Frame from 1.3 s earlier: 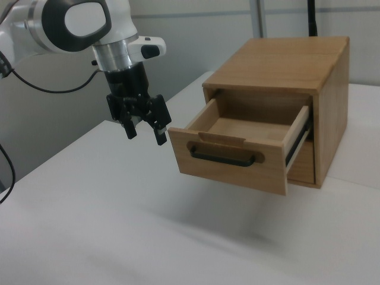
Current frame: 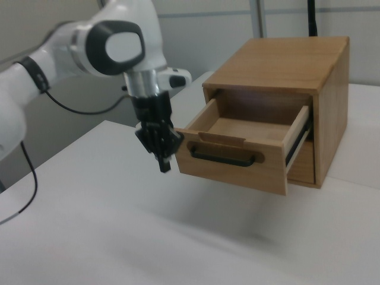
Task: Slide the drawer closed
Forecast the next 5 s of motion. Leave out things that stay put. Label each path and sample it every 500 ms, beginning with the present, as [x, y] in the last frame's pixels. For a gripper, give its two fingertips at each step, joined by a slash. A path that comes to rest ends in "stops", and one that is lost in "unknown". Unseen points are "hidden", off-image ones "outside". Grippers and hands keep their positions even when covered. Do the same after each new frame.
wooden drawer with black handle: [243, 139] [243, 139] [250, 130] [256, 122] [259, 117] [262, 113] stops
black robot gripper: [163, 170]/[167, 170] [189, 167]/[193, 167] [207, 151]/[210, 152] [220, 134]/[223, 136] [229, 123]/[232, 125] [233, 113]/[236, 115] [209, 114]/[214, 116] [176, 123]/[189, 126] [142, 132]/[163, 137] [126, 134]/[154, 141] [125, 134]/[154, 140]

